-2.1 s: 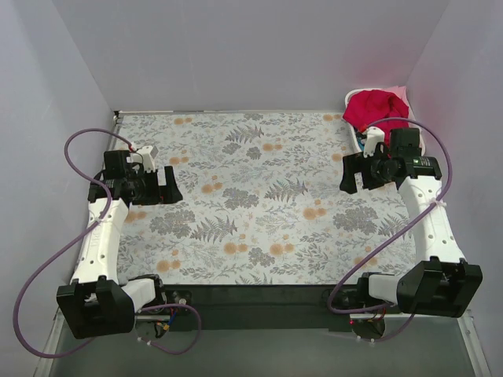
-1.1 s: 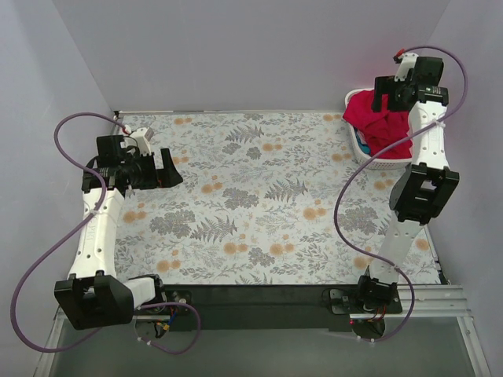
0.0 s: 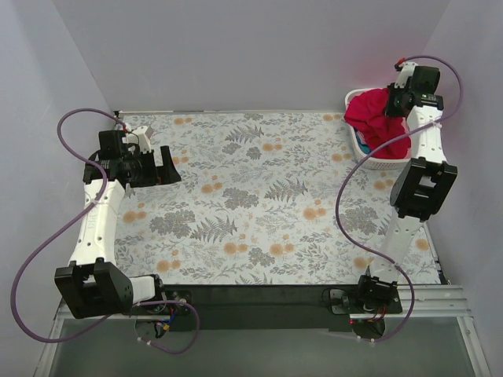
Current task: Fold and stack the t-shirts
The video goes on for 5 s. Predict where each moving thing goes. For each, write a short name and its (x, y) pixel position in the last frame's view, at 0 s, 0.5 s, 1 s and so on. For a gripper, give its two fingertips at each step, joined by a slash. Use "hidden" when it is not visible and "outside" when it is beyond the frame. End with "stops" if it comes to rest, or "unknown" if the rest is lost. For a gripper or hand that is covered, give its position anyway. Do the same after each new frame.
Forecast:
red t-shirt: (380, 121) (363, 104) (330, 88) (273, 120) (257, 168) (248, 210) (249, 209) (253, 202) (256, 194) (258, 157) (256, 171)
robot's left gripper: (155, 181)/(181, 177) (153, 179)/(179, 175) (151, 172)/(177, 167) (145, 171)/(173, 166) (154, 172)/(180, 168) (207, 192)/(222, 203) (214, 197)/(226, 207) (202, 192)/(203, 192) (198, 167)/(199, 167) (172, 93)/(173, 93) (159, 192)/(160, 193)
robot's right gripper: (385, 110)/(385, 110) (393, 55)/(393, 55) (341, 32)/(341, 32) (303, 30)/(303, 30) (243, 186)/(256, 169) (284, 216)/(295, 206) (283, 228)/(294, 222) (283, 216)/(283, 216) (298, 180)/(298, 180) (345, 117)/(345, 117) (346, 192)/(346, 192)

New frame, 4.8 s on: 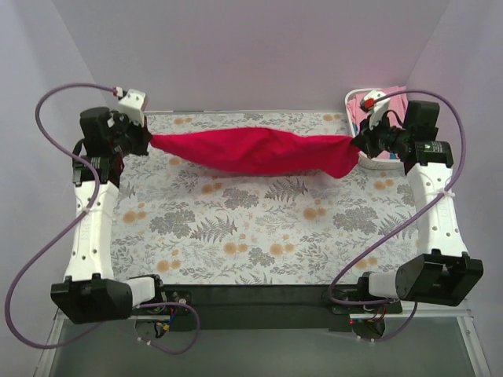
red t-shirt: (258, 151) (253, 201) (253, 201) (253, 201) (253, 201) (252, 202) (245, 206) (238, 211) (233, 214) stops
robot's left gripper: (151, 134)/(153, 135) (160, 230)/(170, 242) (174, 170)/(184, 172) (178, 179)/(190, 180) (180, 179)/(193, 181) (187, 178)/(193, 179) (171, 188)/(172, 188) (165, 196)/(167, 196) (162, 210)/(163, 211) (163, 169)/(174, 171) (178, 180)/(189, 183)
robot's right gripper: (351, 142)/(351, 142) (343, 233)/(350, 215) (334, 170)/(342, 164) (323, 158)/(333, 154) (315, 163)/(326, 157) (315, 164)/(315, 164) (324, 160)/(324, 160) (326, 166)/(326, 166) (332, 192)/(332, 192) (331, 195)/(331, 195) (332, 216)/(332, 216)

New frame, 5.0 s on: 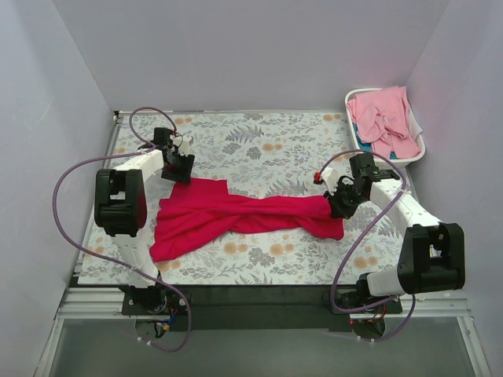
red t-shirt: (233, 215) (233, 214) (233, 214) (233, 214) (233, 214) (234, 147) (239, 142) (242, 169) (239, 179) (236, 181) (236, 183)
robot's left gripper: (178, 180)/(189, 183) (182, 180)/(184, 181) (182, 180)/(184, 181) (184, 181)/(185, 181) (185, 181)/(186, 182) (145, 108)/(146, 108) (146, 103)/(147, 103) (118, 74)/(120, 74) (158, 122)/(160, 122) (171, 152)/(183, 157) (222, 227)/(227, 239)
robot's right gripper: (332, 216)/(332, 216) (329, 212)/(335, 203) (333, 226)/(337, 216) (337, 222)/(339, 219) (338, 220)/(338, 220) (348, 138)/(348, 138) (352, 126)/(352, 126) (394, 96)/(394, 96) (338, 142)/(338, 142) (341, 142)/(341, 142) (340, 154)/(340, 154)

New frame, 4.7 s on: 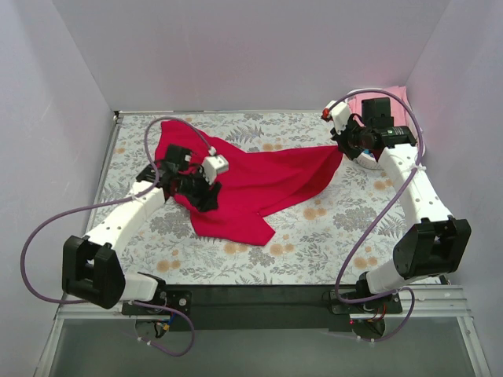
robot's left gripper: (211, 198)/(217, 206) (230, 231)/(233, 244) (229, 243)/(229, 245) (231, 189)/(232, 191) (205, 175)/(212, 181) (226, 217)/(237, 227) (233, 224)/(234, 225) (257, 181)/(263, 187) (237, 177)/(243, 183) (243, 201)/(252, 211) (241, 197)/(249, 206)
robot's right gripper: (340, 149)/(340, 149) (339, 158)/(339, 158) (339, 162)/(339, 162) (338, 163)/(338, 163) (336, 169)/(336, 169) (336, 169)/(336, 169) (336, 172)/(336, 172) stops

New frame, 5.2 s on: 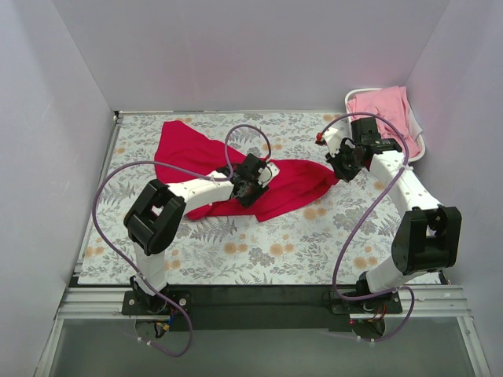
red t-shirt: (236, 175) (236, 175) (240, 168) (241, 133) (234, 86) (241, 122) (248, 172) (255, 223) (246, 197) (243, 190) (244, 192)
robot's left gripper: (241, 194)/(248, 202) (245, 195)/(246, 196) (192, 135)/(193, 136) (127, 82)/(129, 82) (37, 14)/(41, 15) outside (103, 131)/(105, 131) (149, 164)/(150, 164) (147, 133)/(148, 133) (151, 134)/(152, 134) (156, 144)/(158, 144)
robot's right gripper: (337, 177)/(337, 177) (337, 177)/(337, 177) (339, 161)/(339, 161) (352, 99)/(352, 99) (422, 45)/(422, 45) outside (374, 96)/(374, 96) (326, 138)/(326, 138) (322, 119)/(322, 119) (321, 117)/(321, 117) (321, 111)/(321, 111)

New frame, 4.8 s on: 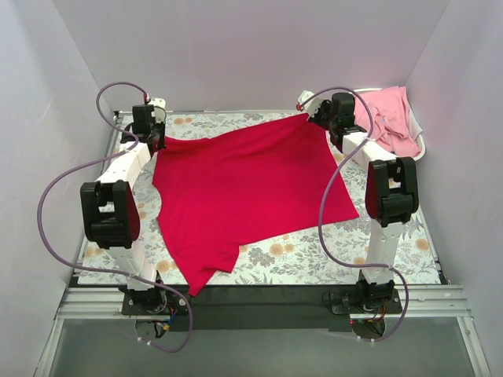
red t-shirt: (244, 191) (244, 195) (245, 198) (246, 201) (247, 204) (247, 204) (247, 204) (245, 204) (241, 204) stops
robot's left gripper: (155, 141)/(157, 142) (153, 153)/(155, 153) (159, 164)/(161, 164) (164, 181)/(166, 181) (170, 190)/(172, 190) (171, 192)/(172, 193) (164, 185)/(177, 187) (169, 186)/(177, 186) (159, 172)/(164, 171) (183, 155)/(195, 158) (201, 166)/(210, 173)
robot's right gripper: (321, 112)/(321, 112) (322, 119)/(322, 119) (326, 120)/(326, 120) (327, 128)/(327, 128) (330, 137)/(330, 137) (331, 142)/(332, 140) (328, 141)/(334, 127) (311, 151)/(314, 146) (315, 163)/(318, 158) (319, 164)/(324, 158) (323, 173)/(327, 167)

